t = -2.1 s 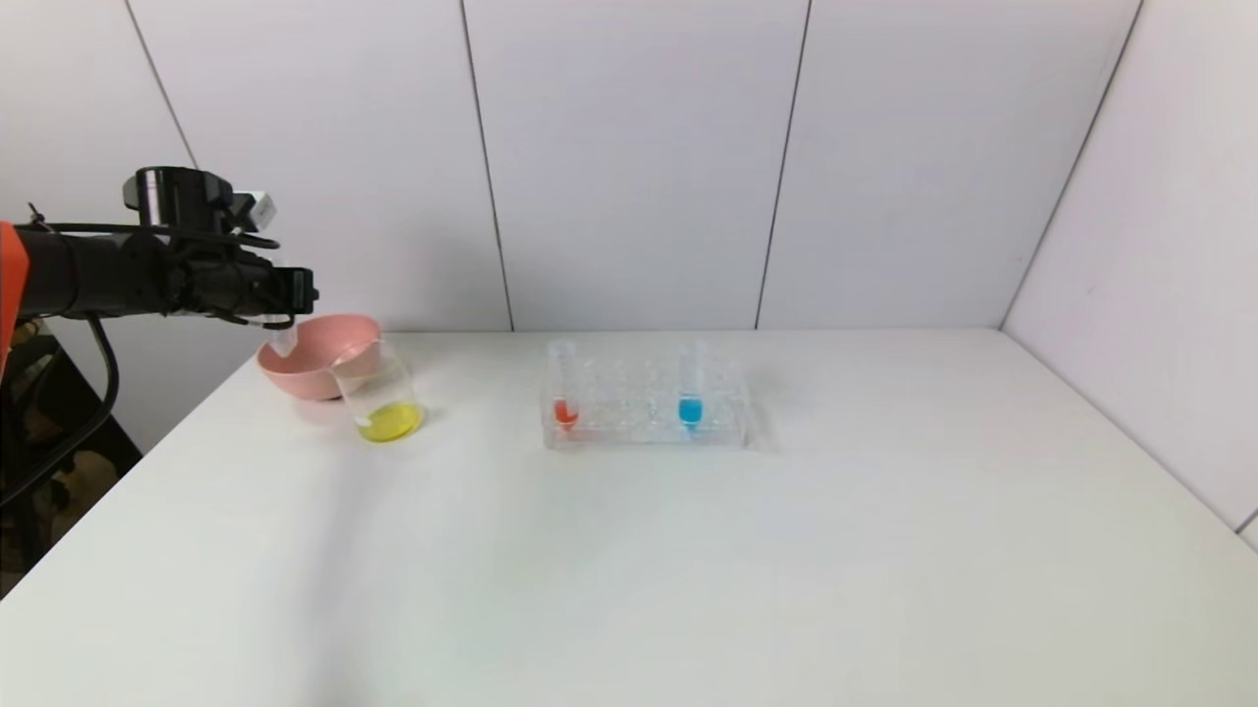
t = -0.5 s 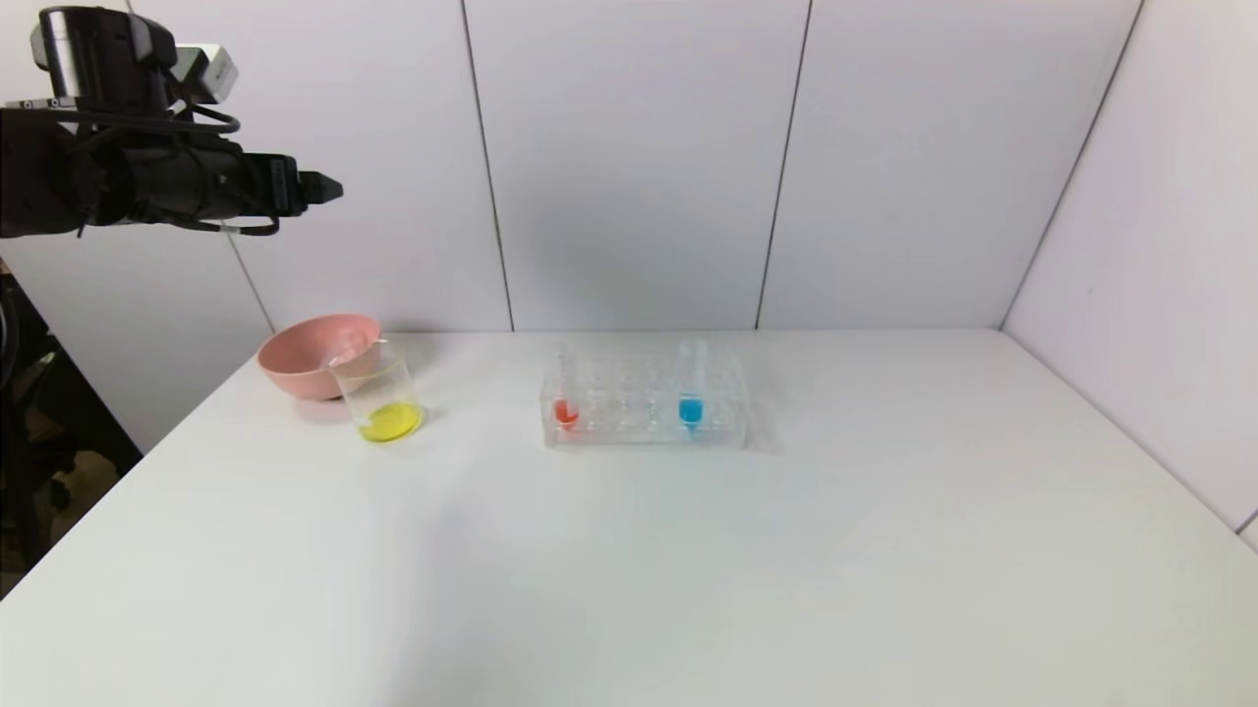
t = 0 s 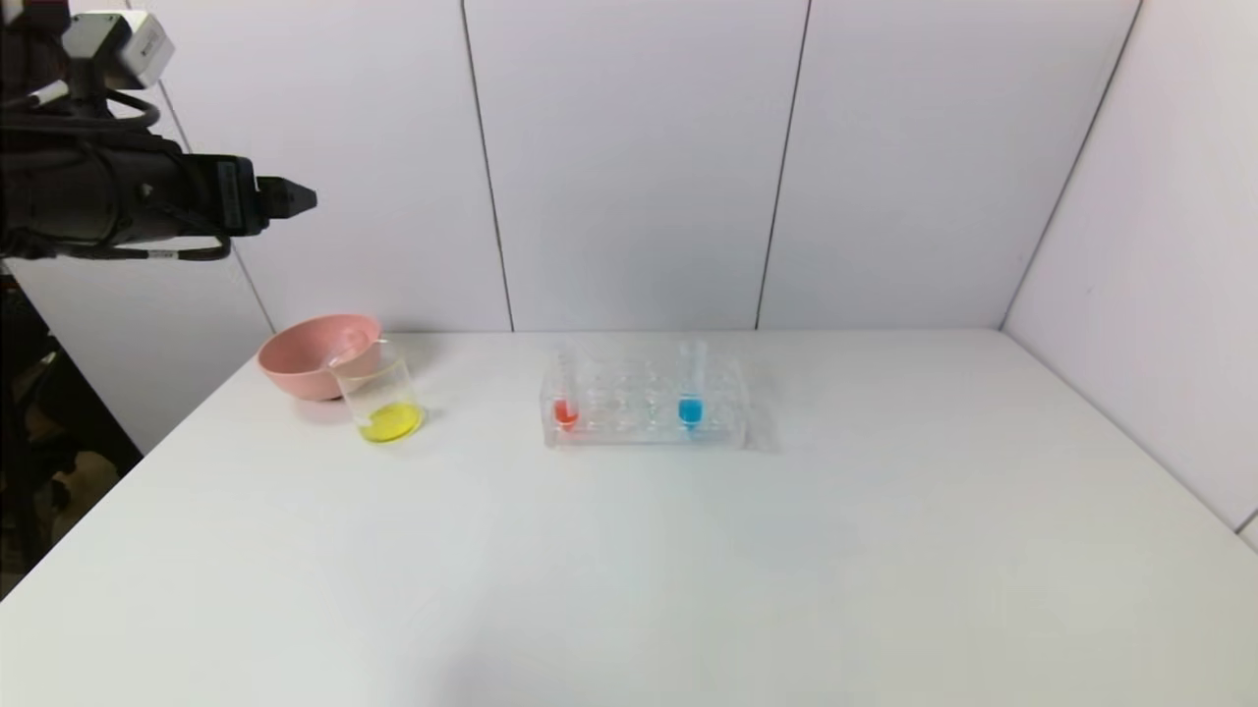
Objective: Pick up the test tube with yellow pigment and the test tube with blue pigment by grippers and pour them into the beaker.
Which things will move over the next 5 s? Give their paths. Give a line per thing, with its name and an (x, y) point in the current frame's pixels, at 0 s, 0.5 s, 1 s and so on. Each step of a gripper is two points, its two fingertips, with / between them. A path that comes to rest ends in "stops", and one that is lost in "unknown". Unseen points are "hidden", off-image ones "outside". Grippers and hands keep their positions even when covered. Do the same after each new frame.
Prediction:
robot's left gripper: (186, 195)/(303, 195) (162, 276)/(298, 278) (259, 289)/(399, 285) (428, 344)/(555, 336) (550, 383)/(662, 384) (601, 385)/(704, 389) (618, 391)/(716, 396) (614, 386)/(711, 386) (608, 379)/(704, 377) stops

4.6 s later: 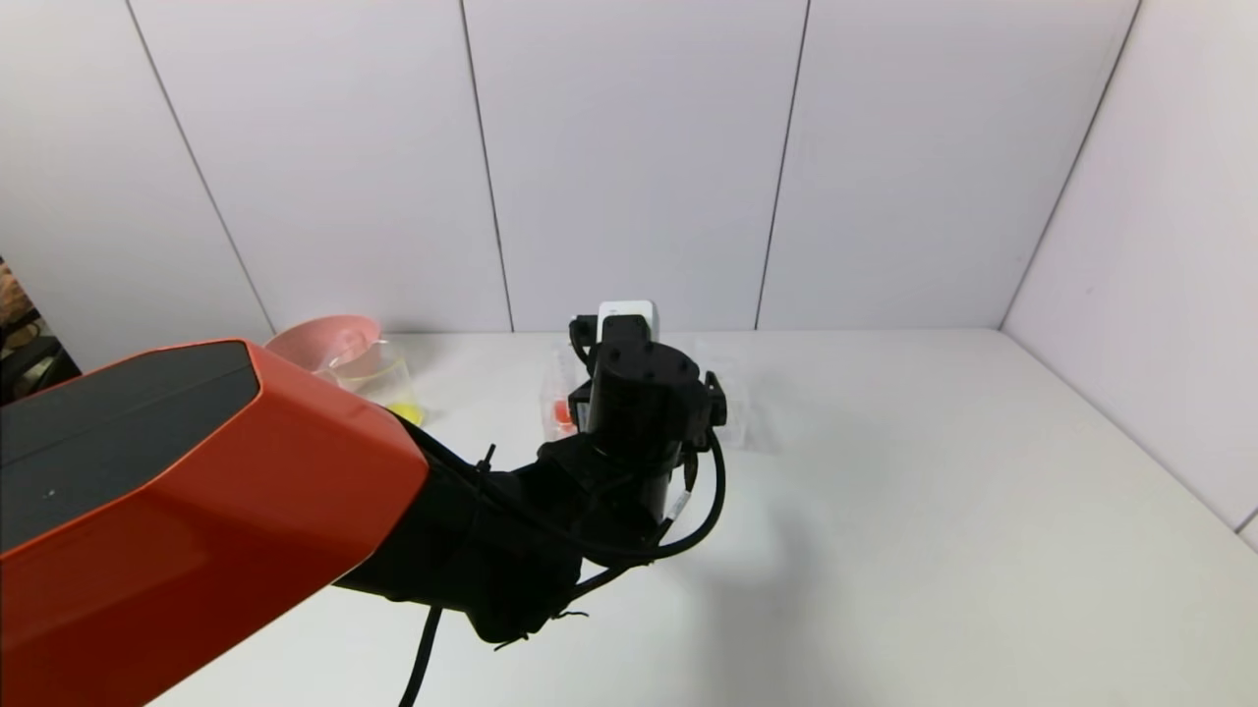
robot's left gripper: (608, 377)/(704, 375) (609, 378)/(705, 377) (611, 381)/(706, 380) (611, 380)/(706, 379) (609, 379)/(704, 377) (609, 378)/(704, 376) (613, 384)/(706, 384) (630, 381)/(719, 382) (634, 374)/(717, 374) (642, 369)/(723, 370) (642, 364)/(722, 365)

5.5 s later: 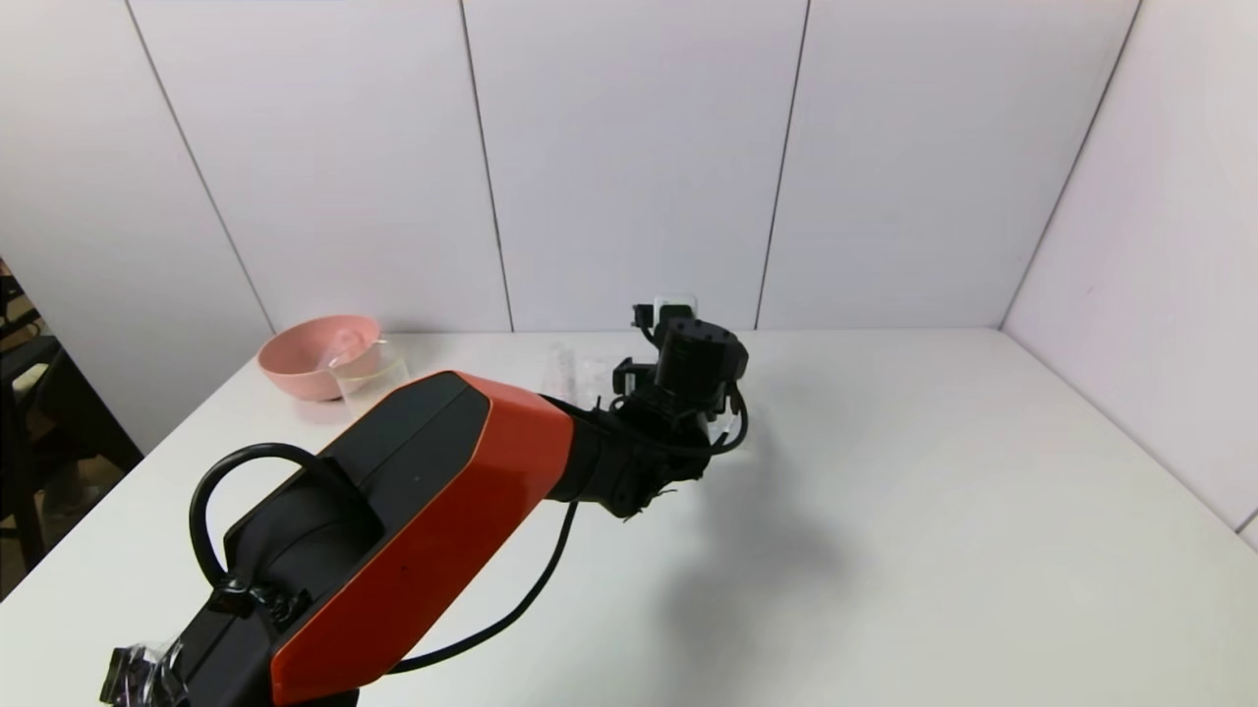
test tube with blue pigment: hidden hidden hidden hidden hidden hidden hidden hidden (512, 201) (388, 193) (290, 193)
robot's left gripper: (638, 358)/(715, 358) (638, 357)/(709, 358) (666, 358)/(689, 358) (668, 357)/(690, 358) (670, 348)/(692, 348) (677, 329)/(700, 330) (685, 301)/(710, 302) (646, 234)/(672, 234) (502, 170)/(530, 168) (365, 162)/(393, 159) (289, 171)/(316, 168)

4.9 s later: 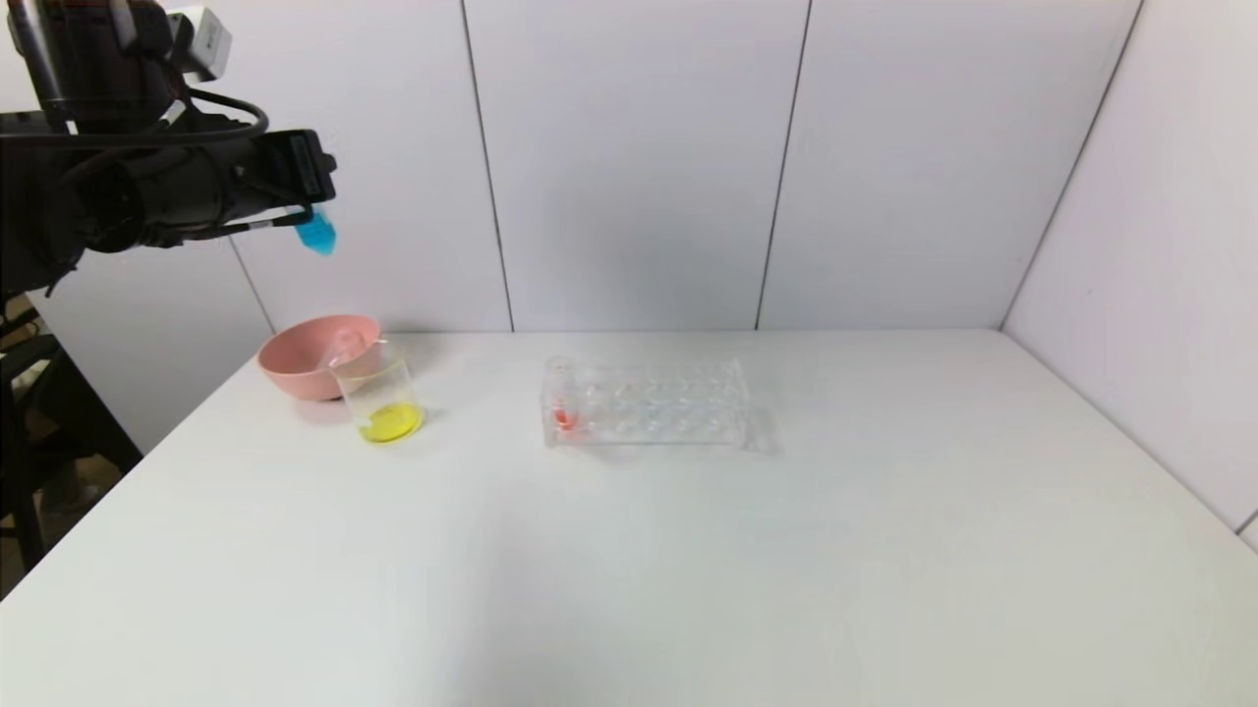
test tube with blue pigment: (297, 187) (271, 211) (256, 217) (238, 224) (219, 232) (214, 234) (213, 235) (218, 242) (233, 260) (248, 279) (259, 290)
robot's left gripper: (303, 165)/(331, 161) (275, 190)/(302, 187) (259, 199)/(287, 196) (233, 195)/(260, 193) (227, 213)/(251, 214) (244, 208)/(266, 213) (239, 204)/(257, 217) (256, 224)/(268, 243) (281, 248)/(289, 267) (291, 271)/(295, 292) (293, 291)/(296, 312)

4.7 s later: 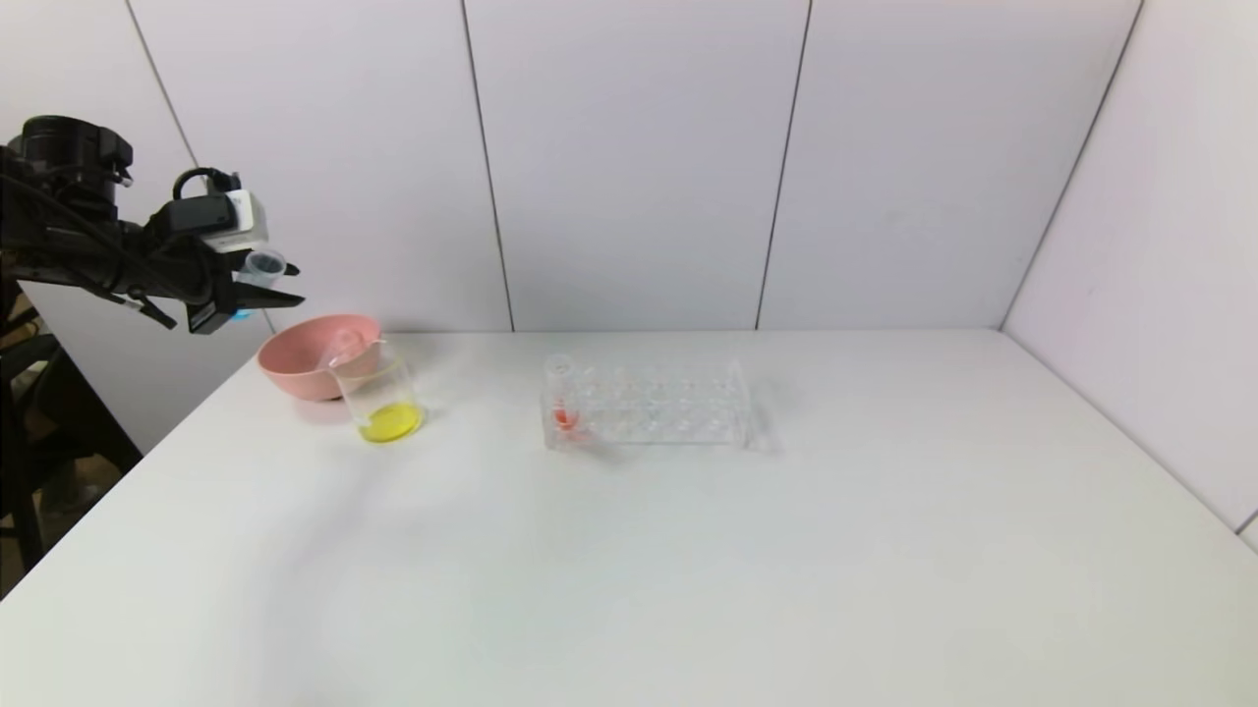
test tube with blue pigment: (254, 285) (262, 293) (270, 302) (279, 310) (282, 323) (272, 337) (266, 343) (261, 348) (262, 351) stops
robot's left gripper: (290, 276)/(294, 298) (296, 295)/(297, 317) (300, 303)/(299, 325) (315, 311)/(314, 332) (320, 320)/(319, 342) (304, 339)/(301, 361) (294, 348)/(291, 370) stops

